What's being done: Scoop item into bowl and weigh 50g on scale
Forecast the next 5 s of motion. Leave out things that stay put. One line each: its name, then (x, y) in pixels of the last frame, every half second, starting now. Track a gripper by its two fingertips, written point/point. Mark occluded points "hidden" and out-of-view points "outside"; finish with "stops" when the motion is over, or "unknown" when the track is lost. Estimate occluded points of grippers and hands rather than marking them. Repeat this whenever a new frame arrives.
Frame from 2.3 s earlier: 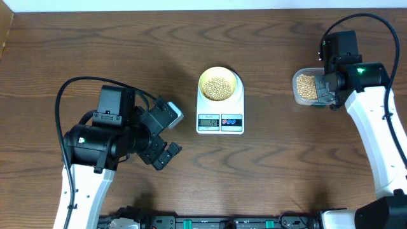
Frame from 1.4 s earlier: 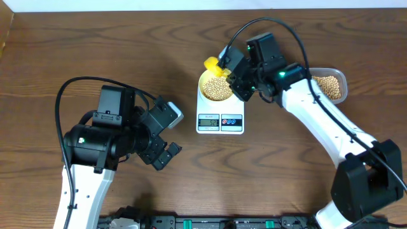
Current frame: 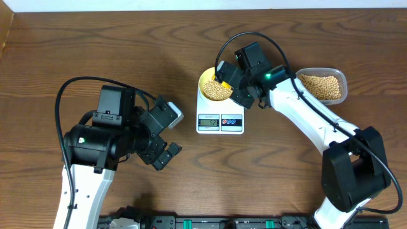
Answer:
yellow measuring scoop: (227, 86) (226, 87) (225, 91) (229, 88) (233, 81) (237, 77) (235, 79) (228, 86) (222, 93) (220, 93) (226, 90)
robot's right gripper: (236, 90)/(236, 90) (233, 92)/(233, 92) (230, 97)/(230, 97) (232, 95)/(232, 95) (234, 90)/(234, 90) (237, 85)/(237, 85) (239, 81)/(239, 81) (228, 93)/(228, 93) (223, 99)/(223, 99) (223, 99)/(223, 99) (228, 97)/(228, 97)

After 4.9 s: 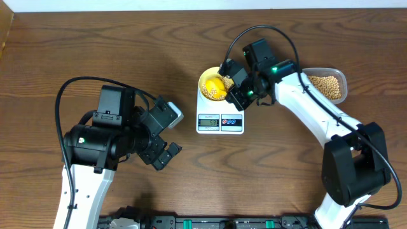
yellow measuring scoop: (225, 91) (227, 85) (230, 79) (274, 79) (323, 79) (352, 74) (327, 86) (305, 106) (287, 141) (287, 147) (291, 145)
robot's right gripper: (227, 98)/(227, 98) (231, 93)/(231, 93) (232, 87)/(232, 87) (260, 79)/(260, 79) (323, 92)/(323, 92) (347, 88)/(347, 88) (332, 83)/(332, 83) (294, 129)/(294, 129) (280, 157)/(280, 157) (280, 153)/(290, 157) (286, 137)/(309, 149)

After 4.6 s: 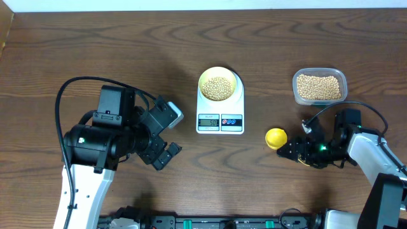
robot's right gripper: (278, 152)/(294, 158) (291, 131)/(315, 144) (321, 68)/(353, 76) (335, 94)/(374, 97) (328, 137)/(372, 134) (314, 151)/(357, 142) (307, 145)/(348, 135) (299, 133)/(337, 124) (295, 132)/(330, 123) stops

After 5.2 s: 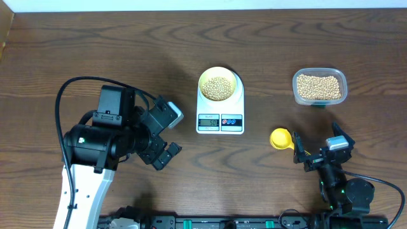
robot's left gripper: (156, 123)/(179, 149) (156, 123)/(179, 149) (156, 123)/(179, 149) (151, 141)/(175, 168) (114, 178)/(153, 195) (82, 206)/(127, 208) (73, 209)/(119, 203) (83, 161)/(125, 155) (101, 128)/(137, 123) (111, 131)/(143, 127) (113, 132)/(145, 128)

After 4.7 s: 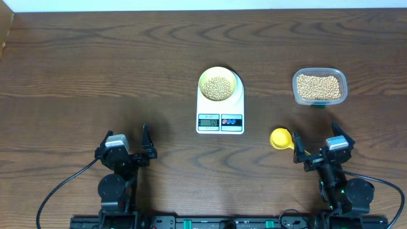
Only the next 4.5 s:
robot's right gripper: (294, 133)/(330, 124) (294, 133)/(330, 124) (294, 133)/(330, 124) (294, 133)/(330, 124) (286, 136)/(319, 124) (289, 135)/(323, 124) stops

